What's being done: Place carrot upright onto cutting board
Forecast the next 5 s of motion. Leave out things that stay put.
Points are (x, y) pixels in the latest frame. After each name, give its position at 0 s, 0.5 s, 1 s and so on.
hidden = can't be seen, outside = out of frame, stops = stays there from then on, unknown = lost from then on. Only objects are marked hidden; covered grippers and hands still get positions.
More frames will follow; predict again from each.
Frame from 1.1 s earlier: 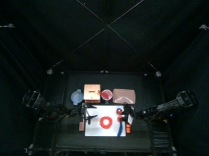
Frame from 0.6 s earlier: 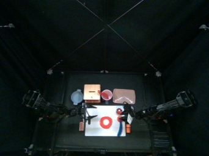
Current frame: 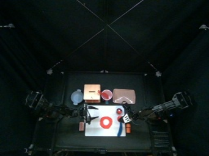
orange toy carrot: (128, 127) (128, 127) (128, 127) (128, 127) (127, 127) (124, 126) (117, 121) (110, 118) (109, 119) (107, 120) (107, 120)
robot's right gripper: (122, 120) (132, 124) (130, 125) (128, 125) (128, 125) (124, 123) (117, 118) (111, 120) (109, 121) (107, 123) (108, 123)

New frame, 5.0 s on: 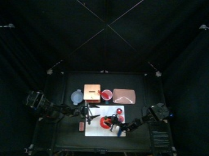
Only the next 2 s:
robot's right gripper: (108, 123) (108, 123) (108, 122) (114, 119) (126, 115)

